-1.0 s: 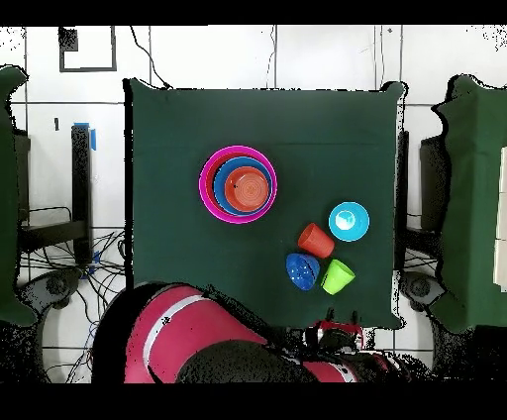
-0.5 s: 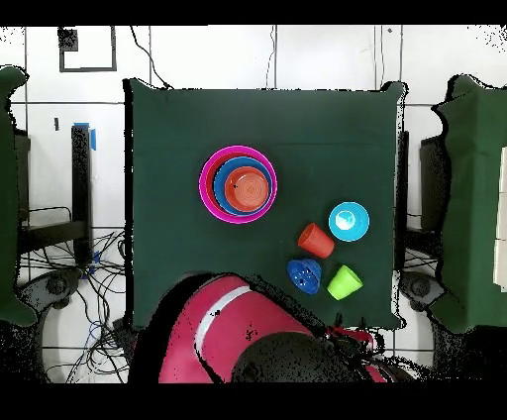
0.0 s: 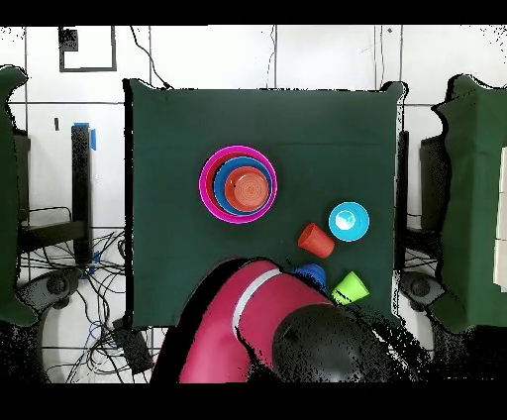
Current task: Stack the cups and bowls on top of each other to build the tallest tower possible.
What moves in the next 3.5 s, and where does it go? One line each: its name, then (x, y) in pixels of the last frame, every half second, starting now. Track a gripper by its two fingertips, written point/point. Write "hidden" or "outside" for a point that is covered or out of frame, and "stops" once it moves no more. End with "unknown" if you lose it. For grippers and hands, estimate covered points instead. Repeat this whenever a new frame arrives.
green cup: (349, 290) (356, 298) (358, 302) (358, 303) hidden hidden hidden (357, 301)
dark blue perforated bowl: (310, 281) (318, 285) (323, 286) (324, 286) hidden hidden hidden (324, 286)
gripper: (340, 313)/(355, 315) (336, 315)/(352, 317) (338, 309)/(353, 310) (339, 306)/(354, 306) (337, 300)/(351, 299) (335, 299)/(350, 297) (335, 299)/(350, 297) (330, 294)/(344, 291)

